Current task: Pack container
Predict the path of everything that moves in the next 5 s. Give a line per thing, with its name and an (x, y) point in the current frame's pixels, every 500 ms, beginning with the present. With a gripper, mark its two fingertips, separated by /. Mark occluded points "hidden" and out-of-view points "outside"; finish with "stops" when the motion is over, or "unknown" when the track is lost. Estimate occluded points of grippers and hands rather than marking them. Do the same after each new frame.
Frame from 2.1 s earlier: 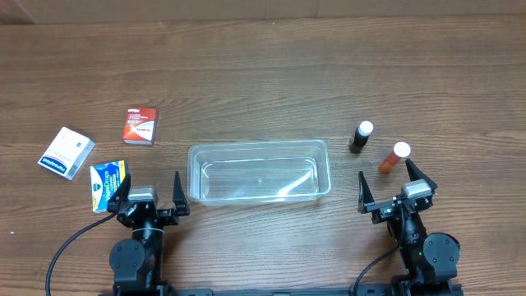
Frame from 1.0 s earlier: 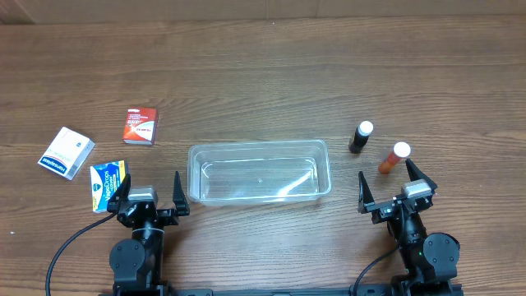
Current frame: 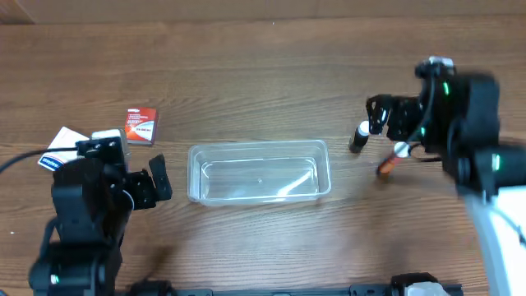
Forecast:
dark bottle with white cap: (361, 136) (361, 136) (361, 136) (362, 138) hidden hidden (312, 159) hidden (318, 158) stops
orange tube with white cap: (394, 158) (394, 158) (394, 158) (394, 158) hidden hidden (394, 158) (394, 158) (394, 158) (394, 158) (383, 153)
robot's right gripper: (369, 107)/(415, 111) (350, 119)/(390, 126) (351, 129)/(384, 134) (363, 130)/(374, 132) (351, 116)/(363, 116) (307, 154)/(318, 154) (311, 153)/(321, 153) (301, 139)/(329, 137) (401, 129)/(441, 147) (391, 149)/(415, 159) (395, 153)/(406, 158)

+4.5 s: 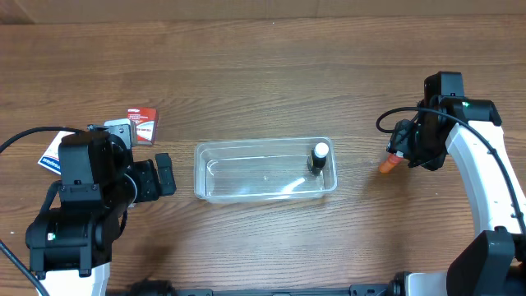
orange tube with white cap: (394, 158) (383, 153) (348, 160) (325, 173) stops
robot's left gripper: (120, 169)/(169, 162) (120, 169)/(169, 162) (120, 169)/(169, 162) (120, 169)/(169, 162) (120, 169)/(169, 162) (119, 170)/(169, 163) (97, 142)/(145, 129) (85, 190)/(125, 170) (94, 190)/(133, 180) (87, 183)/(128, 173) (92, 192)/(130, 182)
robot's right gripper: (391, 149)/(415, 159) (395, 153)/(406, 158) (338, 164)/(351, 163) (322, 168)/(334, 167) (310, 173)/(346, 173) (393, 96)/(436, 118) (409, 142)/(447, 168) stops

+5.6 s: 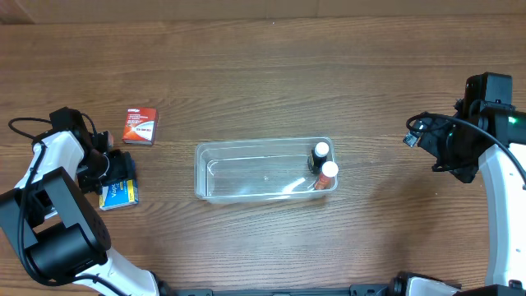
blue and yellow VapoDrops box: (118, 183) (174, 148) (206, 158) (225, 179) stops
robot's left gripper: (105, 186)/(134, 177) (127, 134)/(162, 130) (205, 157)/(241, 151) (201, 175)/(237, 167) (145, 129)/(194, 127) (38, 144)/(82, 140) (40, 134)/(81, 143) (46, 139)/(85, 146) (50, 138)/(88, 144) (55, 144)/(91, 150) (62, 148)/(91, 152)

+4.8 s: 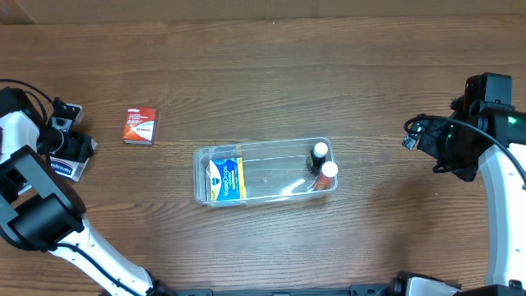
clear plastic container: (265, 172) (265, 172) (265, 172) (265, 172) (265, 172) (265, 172) (265, 172) (265, 172) (261, 171) (253, 170) (253, 170)
dark bottle with white cap: (318, 158) (318, 158) (318, 158) (318, 158) (318, 158) (318, 158) (318, 158) (318, 158) (314, 158) (307, 158) (307, 158)
orange tube with white cap: (326, 176) (326, 176) (326, 176) (326, 176) (326, 176) (326, 176) (326, 176) (326, 176) (321, 176) (314, 176) (314, 176)
white Hansaplast box: (71, 156) (67, 132) (181, 144) (256, 160) (265, 174) (264, 176) (264, 176) (264, 176) (260, 175) (254, 173) (254, 173)
robot's left gripper: (62, 148)/(91, 153) (56, 136)/(86, 139) (175, 119)/(208, 126) (243, 151)/(274, 147) (251, 166)/(279, 162) (245, 168)/(279, 163) (213, 146)/(256, 142) (99, 139)/(145, 117) (101, 139)/(147, 118) (102, 140)/(148, 120) (85, 120)/(127, 113)
robot's right gripper: (407, 142)/(447, 164) (407, 142)/(447, 164) (405, 145)/(445, 168) (405, 145)/(444, 168) (405, 146)/(444, 168) (404, 146)/(444, 169) (405, 146)/(444, 169) (372, 179)/(403, 193) (334, 192)/(368, 200) (328, 186)/(362, 195) (365, 167)/(401, 184)

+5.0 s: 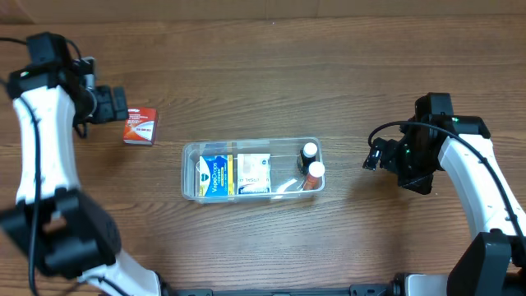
small red medicine box: (141, 126) (141, 126) (141, 126) (142, 126) (143, 126) (143, 127) (146, 98) (167, 103) (200, 135) (231, 154) (262, 164)
robot's left gripper: (85, 120)/(127, 113) (123, 116)/(160, 118) (126, 128)/(162, 124) (129, 133)/(161, 130) (134, 135)/(157, 132) (135, 135)/(155, 132) (121, 99)/(139, 96) (187, 80)/(208, 81) (206, 148)/(228, 151) (243, 143)/(262, 144) (271, 165)/(288, 166)

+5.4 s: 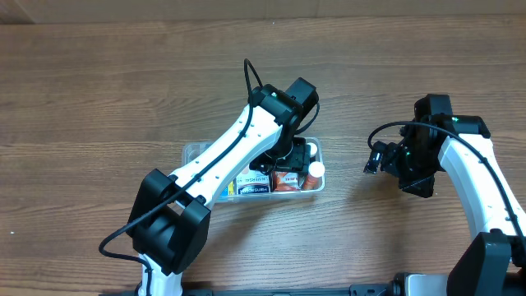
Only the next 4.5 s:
robot's left gripper: (267, 169)/(299, 172) (261, 168)/(291, 171) (118, 130)/(170, 113) (80, 123)/(126, 103) (79, 145)/(131, 130) (90, 200)/(143, 187) (94, 208)/(147, 195) stops
robot's right gripper: (366, 171)/(403, 188) (366, 171)/(403, 188) (373, 112)/(412, 126) (371, 50)/(414, 59) (387, 101)/(432, 112) (391, 155)/(436, 165) (391, 156)/(436, 166) (384, 164)/(428, 166) (379, 162)/(424, 160) (372, 168)/(416, 164)

